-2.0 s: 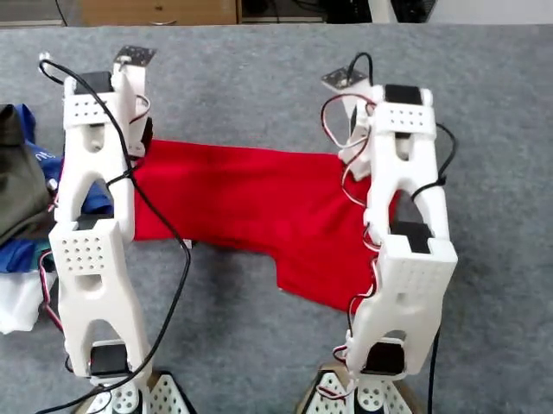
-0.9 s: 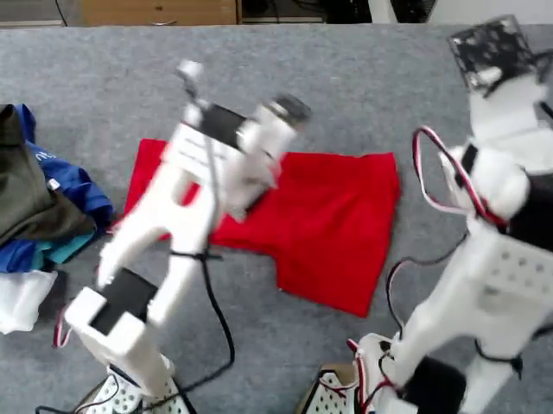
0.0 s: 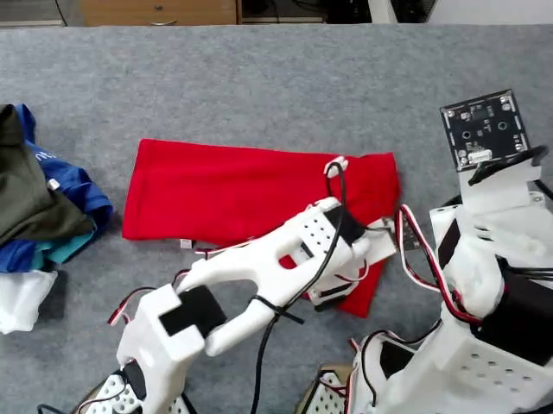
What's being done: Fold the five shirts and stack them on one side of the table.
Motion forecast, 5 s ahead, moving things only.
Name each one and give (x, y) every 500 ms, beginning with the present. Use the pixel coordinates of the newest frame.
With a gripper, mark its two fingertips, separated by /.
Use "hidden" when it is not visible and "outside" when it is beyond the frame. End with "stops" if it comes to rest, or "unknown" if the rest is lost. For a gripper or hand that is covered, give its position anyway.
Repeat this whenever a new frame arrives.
red shirt: (271, 210) (271, 210) (270, 208) (265, 198) stops
left gripper: (305, 298)/(293, 276) (300, 292)/(291, 278) (302, 276)/(298, 271) (308, 235)/(304, 230) (301, 217)/(298, 212) (299, 206)/(295, 201) (296, 191)/(286, 180) (296, 206)/(280, 191) (283, 207)/(268, 192) (246, 201)/(228, 190) (201, 193)/(181, 188)

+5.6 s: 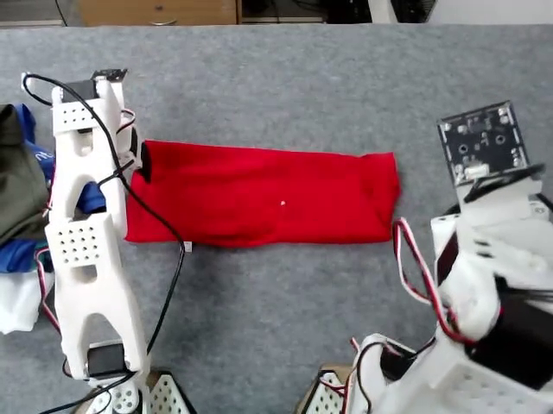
red shirt: (262, 196) (262, 196) (263, 196) (271, 196) (291, 197) (311, 197) (317, 199) (321, 202) stops
left gripper: (149, 184)/(124, 185) (158, 191)/(131, 190) (156, 188)/(142, 187) (180, 187)/(173, 186) (242, 189)/(236, 186) (304, 191)/(298, 187) (332, 190)/(324, 185) (352, 188)/(341, 181) (356, 181)/(342, 172) (288, 153)/(266, 146) (168, 155)/(140, 152)
right gripper: (439, 277)/(469, 272) (431, 295)/(461, 290) (431, 296)/(461, 290) (436, 297)/(466, 293) (447, 301)/(476, 299) (458, 305)/(486, 306) (460, 306)/(488, 307) (460, 306)/(488, 307) (459, 303)/(488, 303) (446, 281)/(472, 278) (382, 235)/(405, 227)

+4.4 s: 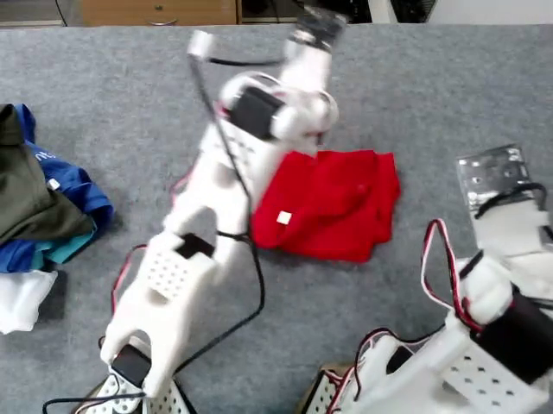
left gripper: (313, 155)/(293, 148) (189, 144)/(161, 139) (83, 198)/(56, 204) (66, 204)/(40, 210) stops
right gripper: (458, 291)/(486, 288) (397, 244)/(420, 236) (325, 199)/(344, 189) (317, 204)/(333, 195) (365, 238)/(378, 232) (339, 191)/(352, 185) (342, 225)/(354, 220) (353, 211)/(367, 206) (360, 200)/(377, 194) (354, 199)/(374, 193) (354, 198)/(371, 191)

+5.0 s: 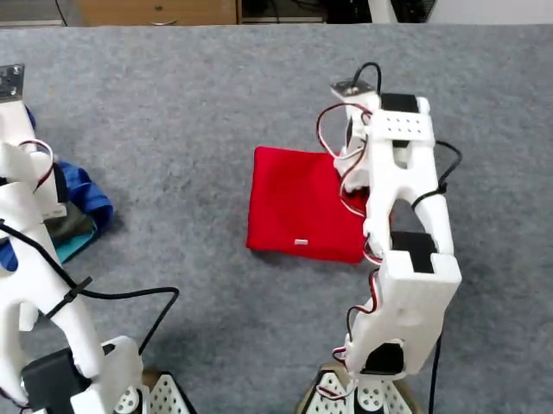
red shirt: (321, 204) (321, 204) (321, 204) (321, 204) (321, 204) (322, 203) (330, 197) (334, 194) stops
right gripper: (354, 198)/(371, 191) (363, 192)/(379, 187) (354, 204)/(375, 199) (357, 202)/(373, 198) (360, 200)/(371, 197) (365, 196)/(372, 193) (382, 184)/(389, 182) (391, 176)/(398, 175) (394, 173)/(402, 171) (388, 175)/(404, 172) (347, 207)/(362, 202)

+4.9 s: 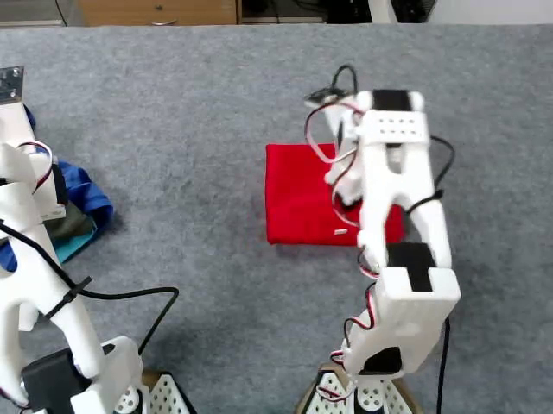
red shirt: (334, 192) (333, 194) (333, 196) (333, 196) (333, 196) (333, 196) (331, 196) (334, 196) (340, 183) (336, 157) (336, 155)
right gripper: (347, 211)/(363, 206) (344, 192)/(360, 187) (349, 177)/(366, 172) (368, 168)/(386, 164) (370, 168)/(389, 165) (366, 182)/(385, 178) (365, 190)/(379, 187) (372, 188)/(380, 185) (381, 166)/(387, 161) (378, 128)/(384, 121) (368, 129)/(381, 120)

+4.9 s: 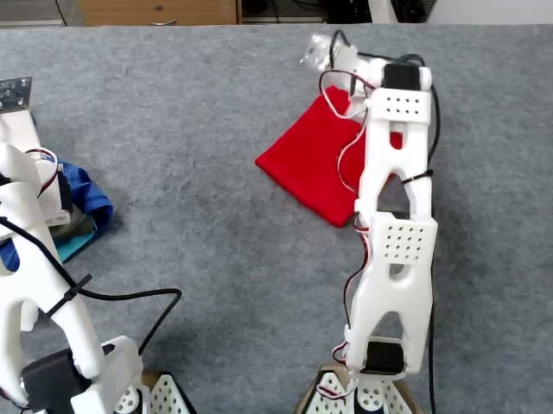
red shirt: (336, 155) (336, 155) (336, 155) (335, 155) (332, 153) (333, 152) (355, 156) (427, 176) (486, 192) (494, 194) (494, 194)
right gripper: (369, 128)/(380, 117) (363, 136)/(383, 132) (355, 145)/(382, 147) (348, 158)/(379, 162) (342, 168)/(369, 171) (347, 166)/(363, 168) (379, 166)/(386, 168) (452, 184)/(458, 186) (510, 198)/(517, 202) (518, 195)/(529, 200) (506, 170)/(523, 177)

